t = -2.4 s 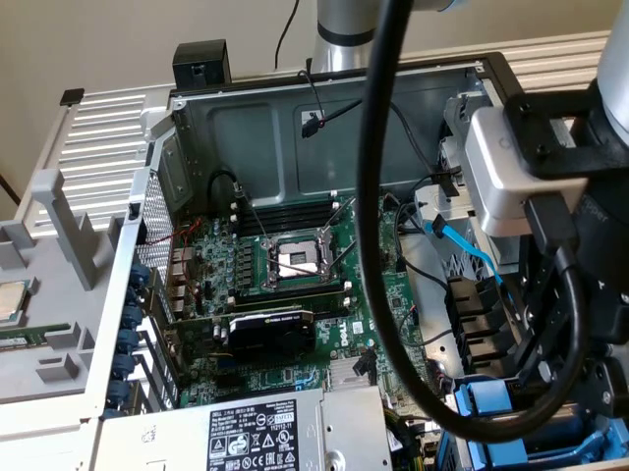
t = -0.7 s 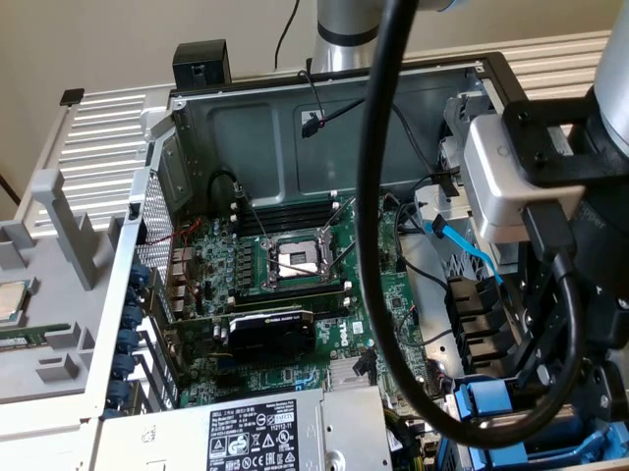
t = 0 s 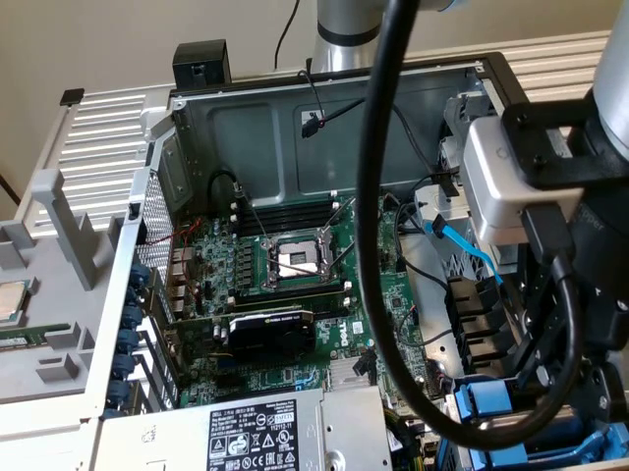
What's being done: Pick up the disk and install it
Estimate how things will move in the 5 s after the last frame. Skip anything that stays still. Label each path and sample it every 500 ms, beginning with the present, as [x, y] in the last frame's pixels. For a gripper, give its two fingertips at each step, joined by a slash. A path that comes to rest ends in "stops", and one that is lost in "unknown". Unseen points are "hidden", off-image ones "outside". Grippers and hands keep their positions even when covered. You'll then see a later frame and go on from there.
black robot gripper: [522, 396]/[517, 387] [520, 396]/[516, 386] [521, 395]/[516, 385] [522, 393]/[517, 384] [522, 393]/[517, 384] [521, 393]/[516, 384] [521, 392]/[516, 382] [523, 382]/[518, 373] [525, 373]/[520, 363] [527, 364]/[522, 354] [528, 351]/[523, 341]

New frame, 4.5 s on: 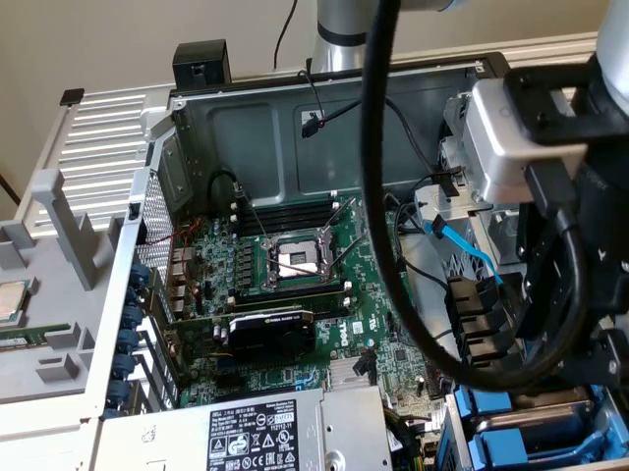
black robot gripper: [527, 364]/[522, 354] [528, 351]/[523, 341] [529, 337]/[524, 328] [530, 324]/[525, 314] [530, 316]/[525, 306] [529, 316]/[525, 306] [529, 315]/[524, 306] [528, 316]/[523, 307] [528, 321]/[523, 313] [528, 326]/[522, 319] [529, 332]/[522, 325]

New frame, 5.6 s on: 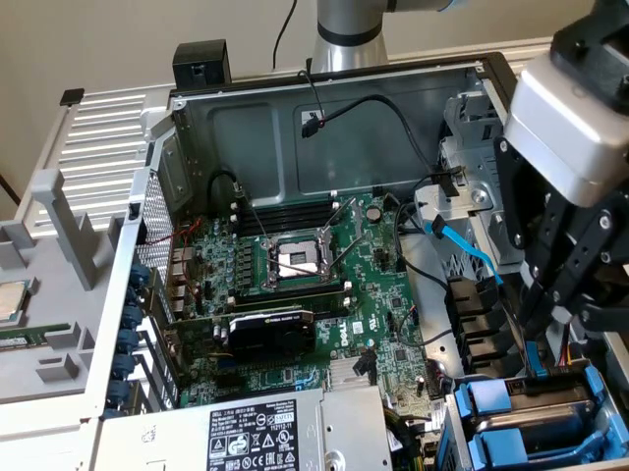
black robot gripper: [530, 337]/[522, 331] [530, 338]/[522, 332] [532, 339]/[523, 334] [533, 339]/[524, 334] [540, 339]/[530, 335] [550, 339]/[540, 336] [556, 342]/[544, 337] stops

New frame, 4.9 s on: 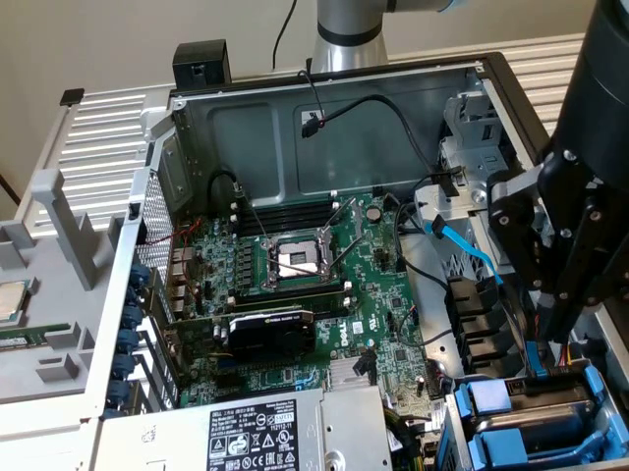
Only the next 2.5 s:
black robot gripper: [558, 342]/[545, 338] [562, 348]/[549, 344] [566, 352]/[553, 348] [569, 352]/[557, 348] [573, 349]/[560, 345] [576, 346]/[563, 342]

